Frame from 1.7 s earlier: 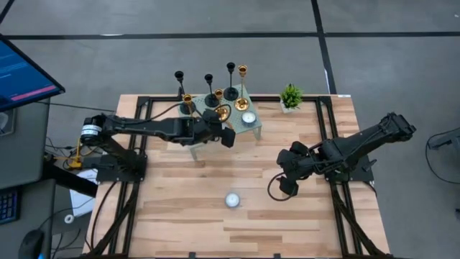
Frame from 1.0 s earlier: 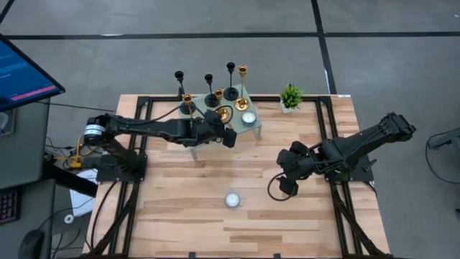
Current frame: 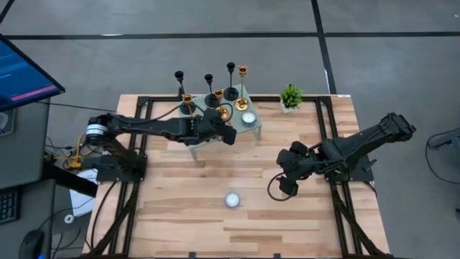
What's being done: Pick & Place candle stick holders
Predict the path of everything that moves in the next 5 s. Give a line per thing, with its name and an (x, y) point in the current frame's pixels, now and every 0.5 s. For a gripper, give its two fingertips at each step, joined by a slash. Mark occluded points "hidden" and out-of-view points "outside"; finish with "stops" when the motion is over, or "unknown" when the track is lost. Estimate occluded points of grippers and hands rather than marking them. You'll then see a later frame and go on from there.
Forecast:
robot's left gripper: (220, 121)/(233, 126) (221, 121)/(233, 127) (221, 123)/(234, 129) (221, 120)/(233, 128) (218, 115)/(230, 123) (219, 130)/(228, 142) (214, 170)/(214, 185) (197, 207)/(191, 225) (189, 215)/(182, 234) stops
robot's right gripper: (277, 179)/(282, 163) (277, 179)/(282, 163) (277, 179)/(282, 163) (277, 180)/(282, 163) (277, 180)/(282, 163) (276, 180)/(280, 163) (258, 185)/(260, 167) (235, 200)/(237, 183) (229, 202)/(230, 183) (227, 193)/(230, 174) (225, 212)/(227, 193)

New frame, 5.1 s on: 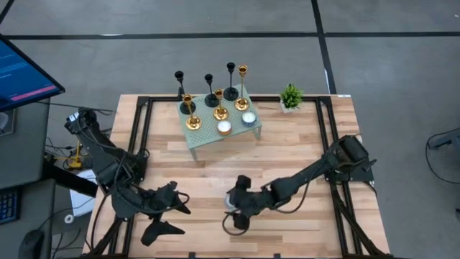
blue tealight candle holder: (232, 200) (232, 200) (232, 200) (232, 200) (229, 200) (218, 176) (206, 147) hidden hidden hidden hidden
robot's right gripper: (225, 214)/(227, 195) (226, 208)/(230, 190) (226, 209)/(229, 191) (229, 211)/(231, 195) (228, 211)/(230, 196) (205, 182)/(209, 168) (197, 149)/(203, 136) (191, 137)/(197, 123) (188, 143)/(194, 130) (191, 142)/(197, 129) (192, 140)/(199, 128)

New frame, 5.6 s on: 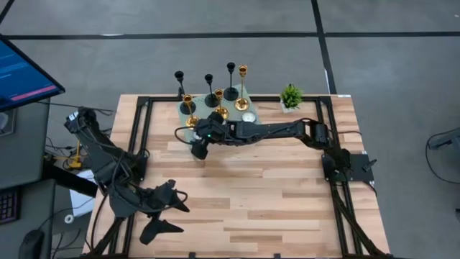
robot's left gripper: (188, 212)/(181, 232) (185, 208)/(178, 227) (179, 196)/(170, 214) (156, 157)/(142, 178) (146, 127)/(135, 147) (165, 143)/(157, 160) (157, 143)/(147, 157) (167, 153)/(158, 166) (174, 162)/(166, 174) stops
robot's right gripper: (191, 141)/(200, 125) (192, 139)/(201, 123) (208, 147)/(213, 126) (276, 115)/(284, 90) (341, 96)/(351, 77) (328, 116)/(336, 104) (318, 121)/(326, 111) (298, 131)/(307, 123) (295, 132)/(304, 126) stops

